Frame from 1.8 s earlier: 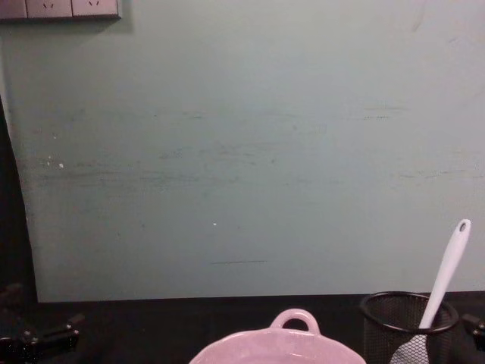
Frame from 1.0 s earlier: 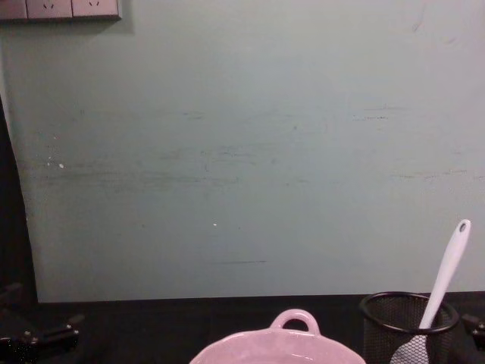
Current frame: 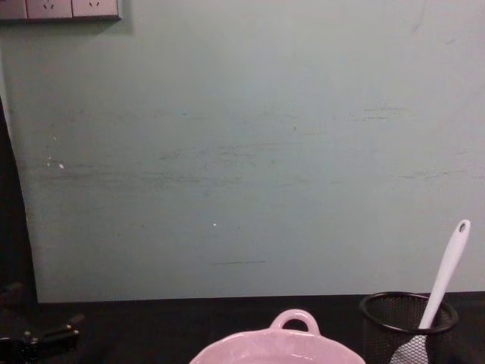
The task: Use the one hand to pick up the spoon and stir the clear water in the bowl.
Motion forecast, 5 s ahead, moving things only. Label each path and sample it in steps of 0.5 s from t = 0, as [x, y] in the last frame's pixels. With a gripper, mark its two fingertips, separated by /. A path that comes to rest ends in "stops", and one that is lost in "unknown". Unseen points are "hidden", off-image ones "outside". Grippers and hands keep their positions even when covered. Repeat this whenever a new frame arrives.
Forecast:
white silicone spatula: [429, 315] [429, 315] [429, 315] [429, 315] [429, 315] [429, 315] [427, 314] [433, 292] [429, 200] [353, 194] [294, 213]
robot's right gripper: outside [469, 234]/outside [436, 235]/[474, 264] [424, 232]/[461, 260] [425, 232]/[461, 259] [432, 238]/[453, 253] [444, 245]/[449, 248] [443, 213]/[448, 215] [431, 119]/[436, 119] [367, 63]/[371, 63] [288, 167]/[292, 164]

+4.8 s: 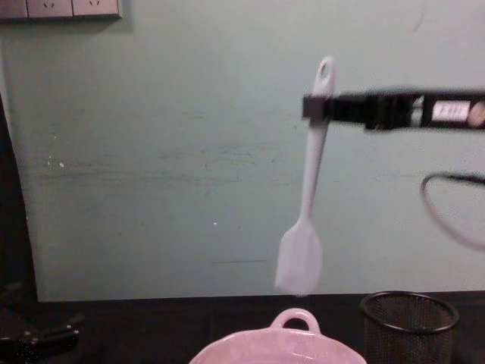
white silicone spatula: [308, 190] [275, 248] [242, 307] [272, 304] [263, 312] [239, 326] [280, 313] [306, 305] [242, 329] [282, 303] [294, 309]
robot's right gripper: [306, 110]/[311, 108] [278, 215]/[282, 211] [232, 250]/[237, 246] [260, 232]/[265, 227] [295, 233]/[300, 228] [233, 249]/[239, 245] [260, 231]/[266, 227] [304, 230]/[310, 226] [235, 252]/[241, 248] [261, 225]/[267, 222] [301, 234]/[306, 229]

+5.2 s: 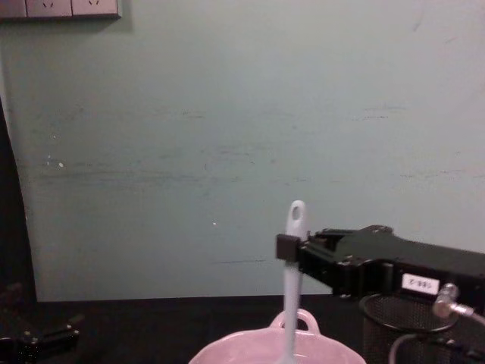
white silicone spatula: [290, 320] [242, 318] [299, 291] [280, 320] [249, 311] [292, 295] [304, 314] [264, 311] [271, 301] [297, 297] [255, 311]
robot's right gripper: [284, 243]/[289, 239] [232, 245]/[238, 241] [289, 219]/[295, 215] [287, 246]/[293, 242] [231, 231]/[237, 229] [276, 221]/[282, 218] [298, 237]/[304, 233] [235, 239]/[241, 235] [256, 217]/[263, 214] [293, 225]/[299, 221] [231, 233]/[238, 229]

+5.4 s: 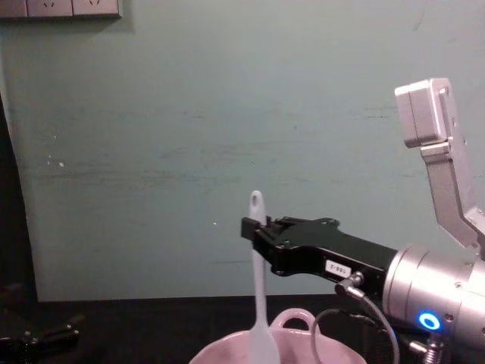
white silicone spatula: [261, 299] [255, 305] [250, 310] [267, 310] [297, 308] [249, 331] [255, 311] [284, 300] [297, 285] [302, 262] [363, 218]
robot's right gripper: [245, 225]/[252, 222] [288, 230]/[294, 226] [239, 245]/[246, 242] [255, 232]/[261, 229] [294, 235]/[300, 231] [236, 256]/[243, 253] [228, 234]/[236, 231] [283, 221]/[290, 218] [274, 228]/[281, 226] [303, 174]/[310, 175] [402, 89]/[408, 93]

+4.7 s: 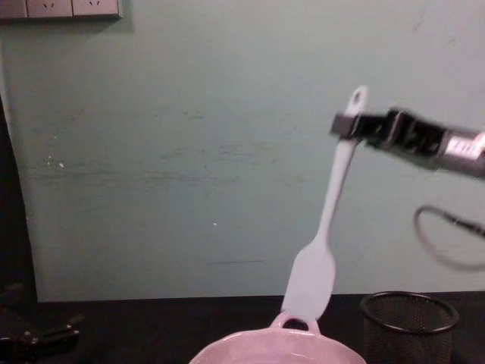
white silicone spatula: [325, 215] [388, 219] [421, 242] [412, 281] [411, 302] [411, 311] [410, 312] [414, 314] [417, 315] stops
robot's right gripper: [335, 128]/[340, 131] [430, 101]/[436, 105] [439, 162]/[444, 165] [422, 204]/[428, 206] [421, 224]/[426, 227] [418, 235]/[424, 238] [417, 238]/[423, 241] [405, 233]/[430, 244] [394, 233]/[436, 246] [417, 250]/[468, 239] [459, 265]/outside

